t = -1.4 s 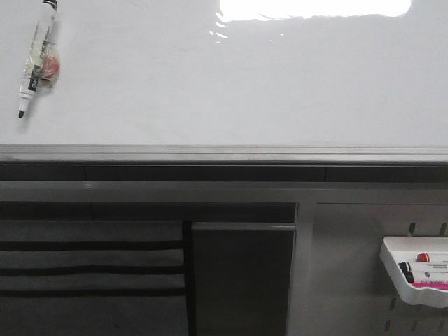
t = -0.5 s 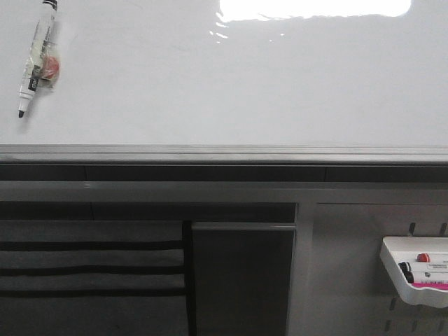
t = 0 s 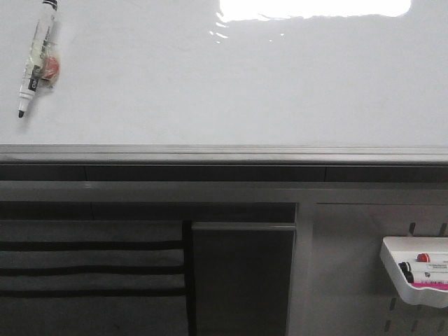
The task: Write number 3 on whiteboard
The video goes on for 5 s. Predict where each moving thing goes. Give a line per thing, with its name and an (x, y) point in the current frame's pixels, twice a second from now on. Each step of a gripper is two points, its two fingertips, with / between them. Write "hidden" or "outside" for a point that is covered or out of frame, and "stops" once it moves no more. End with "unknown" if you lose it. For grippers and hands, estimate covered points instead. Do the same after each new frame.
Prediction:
black whiteboard marker with taped red magnet: (38, 57) (38, 57) (38, 57) (38, 57) (38, 57) (38, 57) (38, 57) (39, 58) (39, 58) (62, 53) (112, 46)
left gripper: outside outside outside outside outside outside (37, 86)/(15, 64) (46, 82)/(29, 77) (56, 78)/(43, 89) (40, 92)/(32, 80) (68, 101)/(63, 63)

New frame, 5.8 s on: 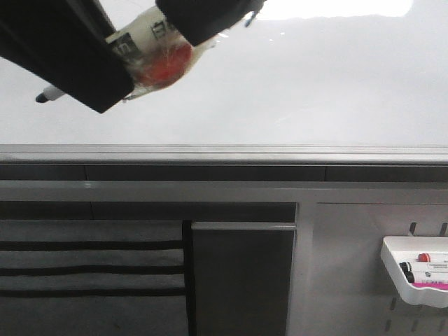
black whiteboard marker with taped red magnet: (151, 43) (152, 43) (190, 26) (309, 18) (362, 29) (284, 13) (252, 41) (253, 70) (229, 110) (266, 52) (312, 20)
left gripper: (117, 99)/(109, 43) (118, 99)/(110, 43) (73, 63)/(65, 27) (10, 4)/(0, 0) outside outside outside outside outside outside outside
right gripper: (181, 28)/(196, 10) (186, 27)/(199, 9) (183, 26)/(197, 8) outside (431, 34)/(440, 20) outside (268, 29)/(262, 20) (270, 60)/(262, 50) (242, 102)/(234, 92) (295, 41)/(286, 26) (360, 10)/(353, 2)

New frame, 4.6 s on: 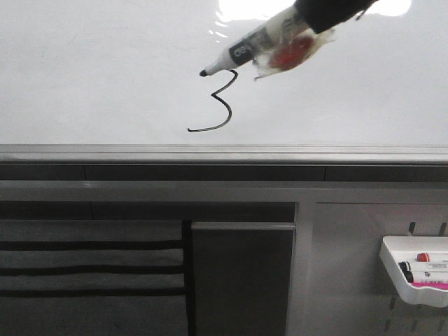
black whiteboard marker with taped red magnet: (279, 37) (322, 15) (287, 8) (252, 1) (251, 0) (251, 0) (245, 0) (142, 6) (48, 42) (30, 66) (28, 68)
left gripper: outside outside outside (224, 36)/(207, 0) (223, 45)/(207, 0) (220, 35)/(206, 0) (215, 32)/(201, 0) (127, 35)/(115, 9) (52, 53)/(42, 61) (43, 67)/(37, 96) (33, 63)/(21, 87)
right gripper: (312, 25)/(302, 8) (374, 6)/(367, 0) outside outside outside outside outside outside outside outside outside

